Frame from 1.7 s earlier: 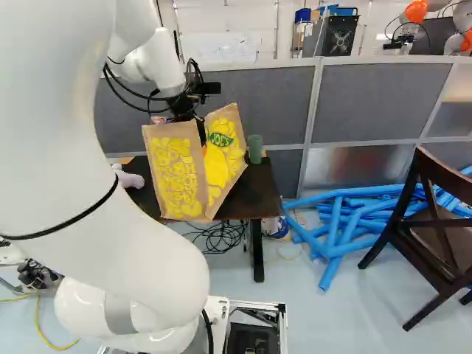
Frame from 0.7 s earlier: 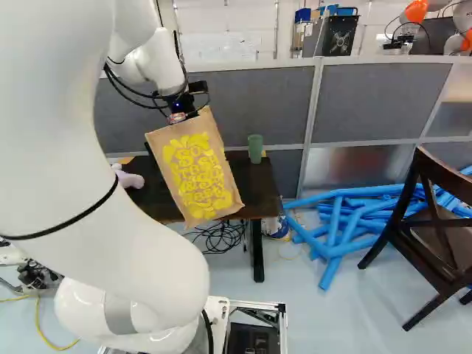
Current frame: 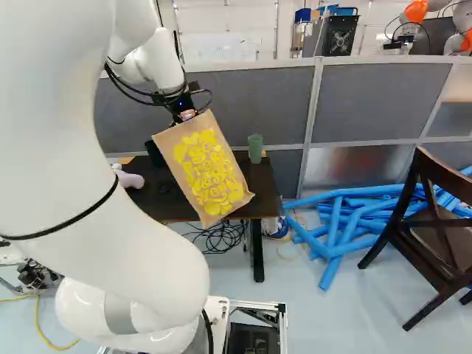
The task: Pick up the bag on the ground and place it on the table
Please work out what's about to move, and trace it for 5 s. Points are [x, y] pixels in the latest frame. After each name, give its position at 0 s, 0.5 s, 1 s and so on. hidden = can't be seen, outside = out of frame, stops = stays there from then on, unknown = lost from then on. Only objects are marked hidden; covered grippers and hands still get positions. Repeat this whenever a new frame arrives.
brown paper bag with yellow print: [204, 169] [203, 169] [203, 170] [206, 172] [208, 175] [213, 179] stops
black gripper with orange fingertips: [200, 153] [200, 153] [201, 155] [204, 160] [206, 166] [196, 170] [192, 169] [189, 166] [186, 159] [183, 153] [182, 147]

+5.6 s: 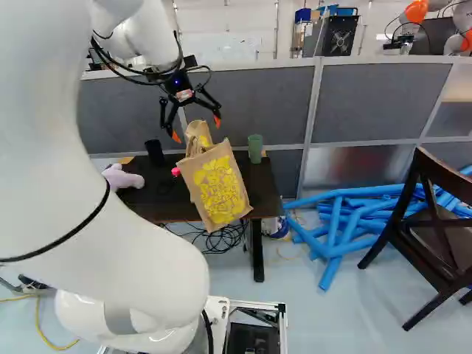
brown paper bag with yellow print: [214, 180] [214, 180] [217, 174] [223, 163] [227, 153] [230, 146] stops
black gripper with orange fingertips: [180, 142] [179, 142] [179, 142] [179, 142] [180, 142] [180, 142] [180, 142] [180, 143] [181, 144] [183, 148] [185, 152]

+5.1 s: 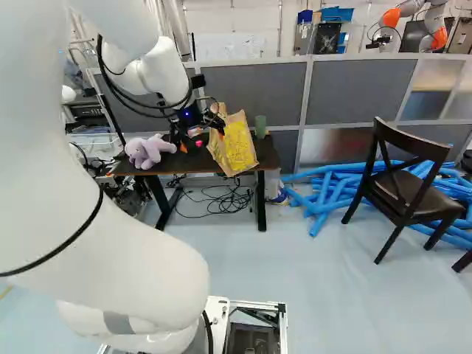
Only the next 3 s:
black gripper with orange fingertips: [186, 153] [189, 157] [192, 161] [194, 166] [193, 169] [192, 172] [191, 173]

